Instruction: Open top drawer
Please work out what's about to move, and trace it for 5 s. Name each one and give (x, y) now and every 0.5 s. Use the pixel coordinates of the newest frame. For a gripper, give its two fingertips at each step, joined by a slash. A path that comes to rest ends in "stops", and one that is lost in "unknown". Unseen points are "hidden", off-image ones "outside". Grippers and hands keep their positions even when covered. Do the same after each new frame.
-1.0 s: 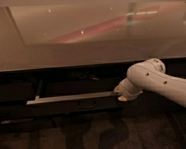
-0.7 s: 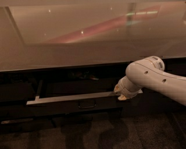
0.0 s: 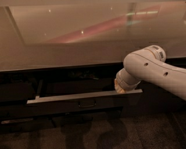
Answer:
dark wooden drawer: (85, 91) (85, 91) (85, 91) (85, 91) (85, 95) (86, 100) (86, 105) (86, 108) (86, 111) (87, 113) (87, 113)
green chip bag: (83, 72) (83, 72) (83, 72) (83, 72) (83, 75) (84, 80) (84, 84) (84, 87) (85, 90) (85, 92) (85, 92)
robot gripper: (116, 90)/(118, 92) (119, 84)/(120, 86) (119, 86)/(121, 88) (120, 88)/(121, 90) (120, 93)/(122, 95) (120, 100)/(122, 102) (121, 107)/(123, 109) (120, 107)/(122, 109) stops

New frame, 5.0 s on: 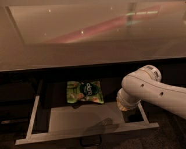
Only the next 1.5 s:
robot gripper: (119, 108)/(121, 110) (119, 108)/(121, 110) (116, 102)/(125, 114) (111, 94)/(131, 120)

